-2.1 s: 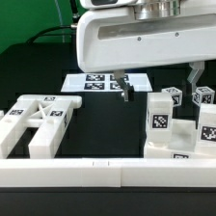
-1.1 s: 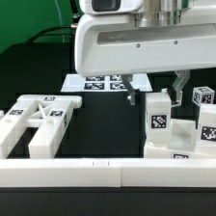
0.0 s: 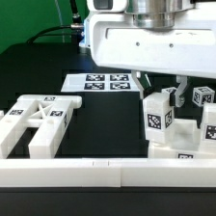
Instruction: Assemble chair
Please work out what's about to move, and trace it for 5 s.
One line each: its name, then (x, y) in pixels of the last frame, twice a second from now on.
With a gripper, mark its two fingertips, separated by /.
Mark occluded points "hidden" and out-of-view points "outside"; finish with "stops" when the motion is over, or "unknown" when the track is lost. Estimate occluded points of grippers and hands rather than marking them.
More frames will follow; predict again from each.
white chair leg: (159, 119) (162, 119) (165, 118) (165, 118) (165, 118) (166, 119) (167, 119) (167, 119) stops
gripper: (153, 101)/(172, 104) (163, 100)/(178, 105) (154, 98)/(194, 107) (149, 102)/(197, 103) (145, 105)/(193, 100) (150, 108)/(186, 102) (157, 107)/(178, 104) (158, 106)/(179, 107) (160, 105)/(178, 109) (151, 102)/(188, 110) (144, 106)/(193, 105)

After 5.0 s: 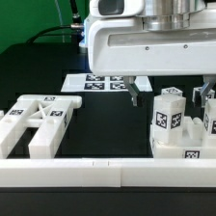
white chair leg: (169, 120) (169, 120) (168, 120) (167, 120) (167, 120) (167, 121) (169, 121) (169, 121) (169, 121) (167, 122) (165, 123)
gripper: (144, 106)/(193, 105) (143, 110)/(189, 103) (151, 111)/(179, 105) (156, 109)/(177, 107) (157, 106)/(177, 109) (160, 106)/(177, 111) (146, 106)/(191, 111) (142, 110)/(190, 107) (140, 115)/(182, 105) (139, 116)/(177, 105) (150, 113)/(168, 108)

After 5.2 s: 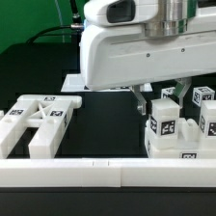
white chair leg: (164, 124) (163, 125) (164, 125) (167, 126) (167, 126) (167, 126) (165, 127) (163, 128) (163, 128) (165, 128) (167, 128)
white chair seat: (183, 141) (186, 142) (187, 143) stops
gripper: (149, 112)/(169, 109) (153, 110)/(174, 111) (158, 109)/(177, 113) (142, 110)/(188, 113) (136, 114)/(183, 108) (138, 117)/(179, 106) (150, 114)/(168, 109) (150, 112)/(171, 111) (158, 110)/(178, 113) (162, 109)/(180, 114) (149, 109)/(193, 115)

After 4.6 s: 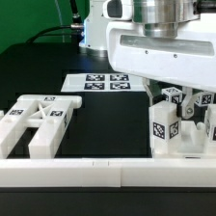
gripper: (160, 109)/(182, 115) (147, 110)/(194, 114) (141, 115)/(189, 110) (141, 118)/(184, 109) (153, 116)/(172, 112) (156, 113)/(177, 114) (161, 111)/(179, 116) (161, 111)/(180, 117) (140, 113)/(189, 115) (140, 116)/(187, 110) (143, 118)/(184, 108)

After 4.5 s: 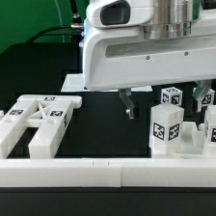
white chair leg: (166, 129) (166, 129) (166, 130) (165, 129) (159, 126) (156, 124) (158, 125) stops
white chair seat: (188, 145) (188, 145) (188, 145) (187, 145) (184, 143) stops
gripper: (140, 116)/(187, 110) (143, 118)/(184, 108) (154, 115)/(173, 111) (153, 114)/(175, 113) (151, 109)/(173, 112) (139, 107)/(178, 114) (140, 99)/(187, 105) (140, 98)/(186, 104) (139, 99)/(183, 104) (134, 114)/(177, 120) (132, 126)/(174, 132)

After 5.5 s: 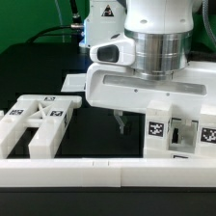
white chair leg: (158, 126) (156, 117) (154, 108) (152, 99) (145, 99) (135, 110) (134, 105) (132, 104) (121, 119) (125, 122) (125, 122)
white chair seat: (183, 143) (181, 136) (179, 129) (177, 121) (169, 117) (160, 114) (158, 100) (156, 89) (150, 90) (154, 89) (154, 89)
gripper: (130, 135)/(171, 141) (140, 138)/(161, 141) (140, 137)/(161, 140) (140, 114)/(162, 116) (134, 108)/(155, 111) (122, 103)/(144, 104) (121, 90)/(142, 92) (121, 79)/(140, 81) (117, 89)/(136, 91) (108, 88)/(144, 93) (104, 90)/(140, 95)

